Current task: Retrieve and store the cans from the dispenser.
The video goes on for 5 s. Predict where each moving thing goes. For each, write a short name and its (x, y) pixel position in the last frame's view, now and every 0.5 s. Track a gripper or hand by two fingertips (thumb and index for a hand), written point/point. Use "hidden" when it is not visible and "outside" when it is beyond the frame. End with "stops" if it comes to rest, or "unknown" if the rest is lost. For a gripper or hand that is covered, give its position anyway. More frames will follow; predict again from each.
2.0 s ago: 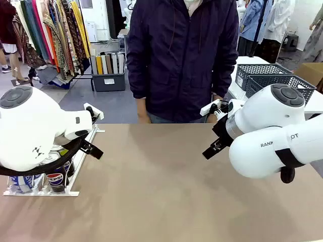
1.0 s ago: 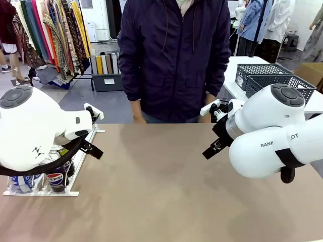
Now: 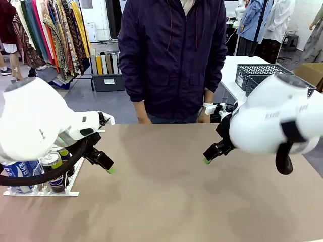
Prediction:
dark gray plastic basket: (281, 92) (281, 92) (281, 92) (280, 96) (277, 115) (261, 140) (265, 148) stops
hand on the left: (151, 129)/(149, 136) (210, 107)/(210, 114) (260, 89)/(263, 96) (266, 89)/(274, 95) (245, 97)/(253, 106) (224, 109)/(225, 124) (228, 116)/(228, 132) (224, 109)/(223, 131) (180, 118)/(178, 133) (136, 127)/(134, 135) (136, 128)/(133, 136)
hand on the right: (197, 124)/(200, 132) (225, 97)/(223, 104) (249, 75)/(244, 81) (253, 77)/(255, 81) (257, 89)/(261, 87) (254, 110)/(261, 107) (260, 118)/(268, 113) (257, 111)/(267, 110) (223, 117)/(229, 121) (188, 123)/(191, 131) (194, 124)/(197, 132)
robot's left gripper: (113, 171)/(97, 162) (83, 128)/(73, 137) outside outside outside (13, 92)/(8, 110) (54, 137)/(31, 141) (47, 157)/(24, 162) (50, 161)/(27, 165) (62, 165)/(35, 167) (63, 161)/(36, 162)
robot's right gripper: (224, 156)/(206, 162) (245, 129)/(244, 113) outside outside outside stops

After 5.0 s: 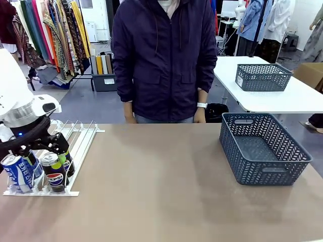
black Pepsi can: (54, 172) (54, 172) (52, 169) (50, 166) (47, 163) (22, 141) (21, 131) (31, 128) (120, 139) (165, 161) (162, 163)
black Pepsi can: (62, 159) (62, 159) (62, 160) (61, 160) (61, 161) (54, 172) stops
hand on the left: (136, 128)/(133, 136) (142, 128)/(139, 136) (147, 127)/(145, 135) (153, 126)/(150, 134) (158, 126)/(156, 134) (152, 127)/(149, 135) (149, 128)/(146, 135) stops
hand on the right: (194, 124)/(197, 132) (198, 124)/(200, 132) (203, 124)/(205, 132) (207, 124)/(209, 132) (212, 125)/(214, 133) (206, 126)/(208, 133) stops
robot's left gripper: (63, 161)/(36, 162) (65, 163)/(38, 163) (63, 166)/(43, 165) (61, 166)/(44, 166) (54, 155)/(35, 155) (29, 128)/(5, 128) (26, 119)/(3, 122) (43, 118)/(20, 119) (140, 137)/(121, 133) (173, 160)/(157, 154) (171, 161)/(156, 156)

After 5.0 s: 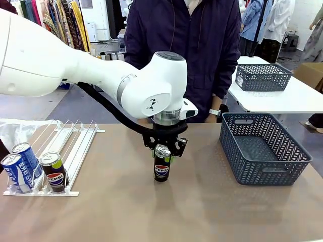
black Pepsi can: (162, 163) (162, 165) (162, 165) (162, 165) (162, 165) (162, 165) (172, 157) (218, 127) (258, 131) stops
hand on the left: (149, 128)/(146, 135) (150, 128)/(147, 135) (150, 128)/(147, 135) (149, 126)/(146, 134) (152, 123)/(149, 131) (167, 124)/(167, 131) (174, 142)/(180, 148) (217, 115)/(225, 110) (263, 120)/(274, 120) (214, 103)/(218, 107) (165, 114)/(160, 119)
robot's left gripper: (171, 161)/(156, 156) (173, 163)/(156, 157) (179, 150)/(155, 144) (148, 92)/(121, 95) outside outside outside outside outside (17, 140)/outside (55, 156)/(29, 161)

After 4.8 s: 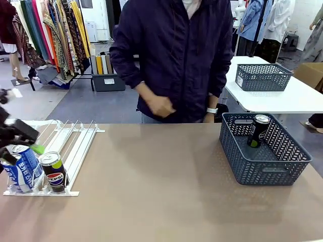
black Pepsi can: (54, 172) (54, 172) (54, 172) (54, 172) (54, 172) (53, 171) (45, 146) (36, 134) (30, 130) (47, 137) (90, 153)
hand on the left: (175, 110)/(169, 114) (149, 119)/(146, 125) (130, 126)/(127, 134) (128, 127)/(126, 134) (129, 127)/(126, 135) (136, 128)/(134, 135) (142, 127)/(139, 135) (145, 128)/(142, 135) (146, 128)/(144, 136) stops
hand on the right: (203, 125)/(205, 133) (194, 125)/(197, 133) (189, 125)/(191, 133) (191, 125)/(194, 133) (191, 124)/(194, 132) (192, 124)/(195, 132) (199, 125)/(201, 133) (202, 126)/(204, 133) (203, 126)/(205, 134) stops
robot's left gripper: (42, 153)/(17, 162) (61, 160)/(34, 163) (67, 171)/(41, 173) (65, 168)/(39, 169) (62, 168)/(45, 169) (63, 168)/(47, 168) (54, 143)/(37, 144) (36, 118)/(19, 122) (36, 122)/(19, 126) (57, 126)/(40, 129) (148, 157)/(130, 153)

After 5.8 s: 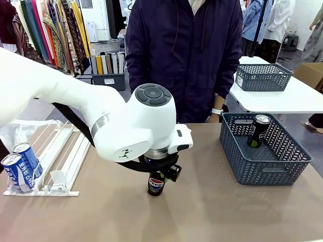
black Pepsi can: (157, 179) (160, 176) (161, 174) (161, 173) (161, 173) (161, 173) (203, 142) (236, 129) (244, 141) stops
hand on the left: (148, 128)/(145, 135) (148, 128)/(145, 135) (148, 127)/(145, 134) (153, 122)/(152, 130) (177, 116)/(178, 124) (170, 142)/(173, 152) (201, 128)/(207, 126) (233, 116)/(242, 110) (225, 115)/(233, 116) (170, 115)/(171, 120) (127, 126)/(124, 134)
hand on the right: (207, 126)/(209, 133) (208, 126)/(210, 133) (208, 126)/(210, 133) (208, 126)/(210, 133) (207, 126)/(209, 133) (205, 124)/(208, 131) (206, 124)/(208, 131) (205, 123)/(208, 131) (204, 123)/(207, 131) (197, 124)/(199, 131) (188, 124)/(191, 132)
robot's left gripper: (167, 179)/(153, 170) (171, 176)/(156, 168) (174, 175)/(154, 165) (176, 149)/(151, 140) (99, 88)/(80, 95) outside outside outside outside outside outside

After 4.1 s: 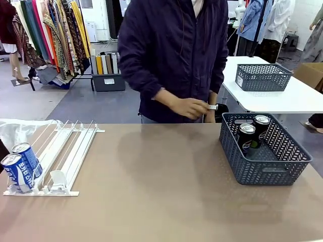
dark gray plastic basket: (265, 148) (265, 148) (265, 148) (265, 148) (265, 148) (265, 148) (265, 148) (269, 126) (274, 103) (280, 93) (284, 92)
black Pepsi can: (258, 131) (258, 131) (258, 131) (258, 131) (258, 131) (258, 131) (258, 131) (258, 113) (257, 95) (260, 87) (265, 87)
black Pepsi can: (244, 141) (244, 141) (244, 141) (244, 141) (244, 141) (244, 141) (244, 141) (255, 121) (267, 101) (276, 93) (280, 92)
blue Pocari Sweat can: (18, 173) (18, 173) (18, 173) (18, 173) (18, 173) (18, 173) (17, 173) (11, 162) (4, 150) hidden hidden
blue Pocari Sweat can: (28, 161) (28, 161) (28, 161) (28, 161) (28, 161) (28, 161) (28, 161) (26, 164) (24, 168) (21, 171) (19, 173)
hand on the left: (205, 106)/(208, 108) (161, 117)/(162, 122) (127, 126)/(124, 134) (126, 127)/(124, 135) (131, 126)/(129, 134) (182, 116)/(178, 124) (229, 119)/(228, 137) (248, 106)/(250, 118) (267, 92)/(272, 99) (280, 87)/(287, 92) (270, 91)/(276, 97)
hand on the right: (204, 124)/(206, 131) (195, 124)/(198, 131) (188, 124)/(191, 132) (189, 124)/(192, 132) (196, 123)/(200, 130) (233, 113)/(243, 116) (273, 123)/(280, 122) (263, 104)/(270, 103) (254, 85)/(259, 85) (254, 77)/(259, 77) (250, 81)/(256, 80)
robot's left gripper: outside outside outside (7, 154)/outside (25, 162)/(2, 160) (28, 168)/(5, 165) (26, 172)/(6, 169) (24, 172)/(10, 170) (15, 160)/(1, 158) outside outside

